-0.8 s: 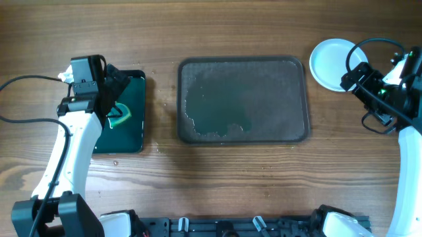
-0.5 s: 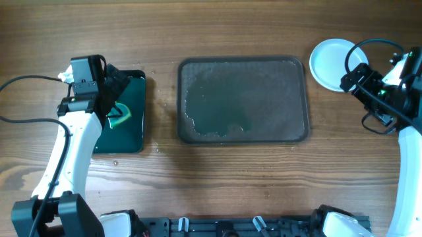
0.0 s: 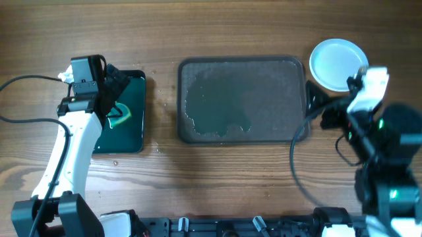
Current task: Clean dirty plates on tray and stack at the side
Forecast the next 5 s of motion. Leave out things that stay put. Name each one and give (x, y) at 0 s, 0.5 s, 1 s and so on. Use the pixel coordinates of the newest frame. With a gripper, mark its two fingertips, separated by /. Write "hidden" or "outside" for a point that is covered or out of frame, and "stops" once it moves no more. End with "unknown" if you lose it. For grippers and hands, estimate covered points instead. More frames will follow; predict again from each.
left gripper: (109, 67)/(127, 81) (109, 67)/(127, 81) (109, 67)/(127, 81) (109, 67)/(127, 81) (109, 67)/(127, 81) (109, 67)/(127, 81) (96, 87)/(124, 96) (84, 107)/(121, 112) (100, 128)/(134, 123) (103, 129)/(139, 124) (104, 129)/(140, 124)
right gripper: (308, 82)/(351, 78) (304, 98)/(346, 93) (299, 115)/(340, 107) (301, 121)/(341, 118) stops

